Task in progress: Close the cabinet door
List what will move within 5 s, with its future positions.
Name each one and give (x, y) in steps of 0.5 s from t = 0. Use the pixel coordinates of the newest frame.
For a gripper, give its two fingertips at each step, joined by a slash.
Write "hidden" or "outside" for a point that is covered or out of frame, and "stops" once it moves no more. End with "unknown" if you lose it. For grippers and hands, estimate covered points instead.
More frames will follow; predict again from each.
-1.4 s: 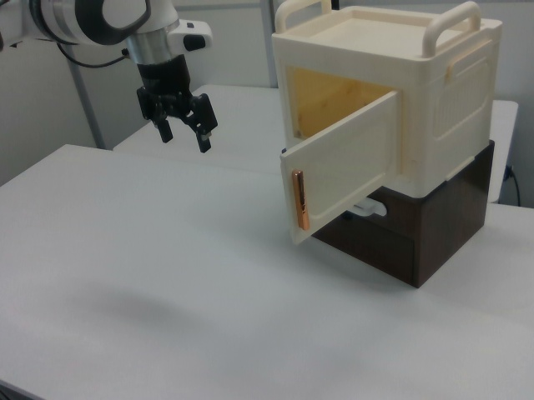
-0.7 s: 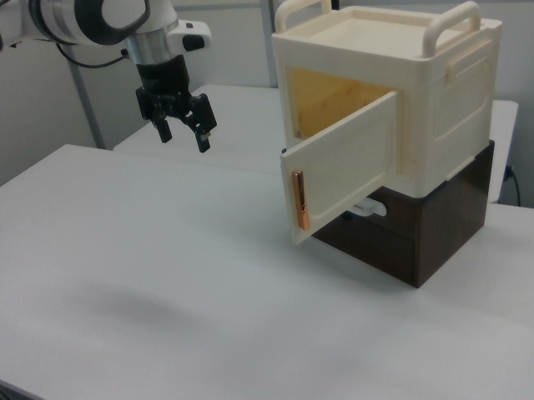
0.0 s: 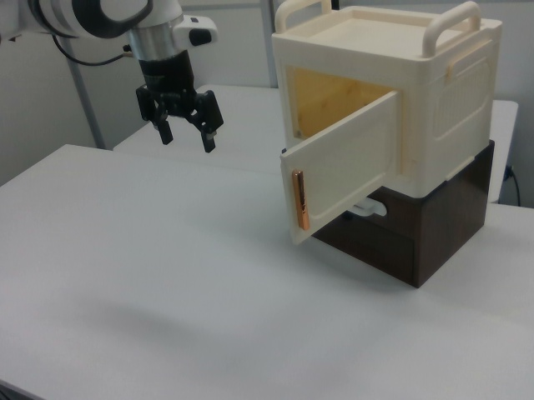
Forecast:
cream cabinet door with copper handle: (343, 164) (343, 164) (343, 164) (341, 163) (337, 160) (332, 155) (326, 141) (332, 129) (345, 118) stops
gripper: (210, 150)/(171, 143) (223, 154)/(187, 151) (242, 174)/(242, 174) (278, 177)/(277, 177) (327, 185)/(327, 185) (322, 178)/(321, 178) (316, 151)/(316, 151) (329, 128)/(329, 128) (341, 116)/(340, 116) (342, 116)/(340, 115) (318, 146)/(312, 144)

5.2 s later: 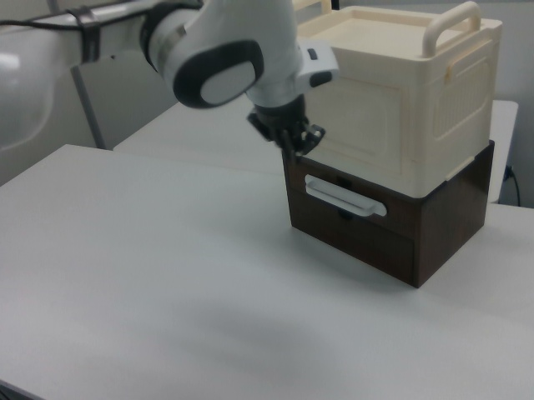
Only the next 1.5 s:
gripper: (298, 159)/(290, 156) (219, 164)/(195, 155) (189, 144)/(147, 134) (208, 146)/(167, 136)

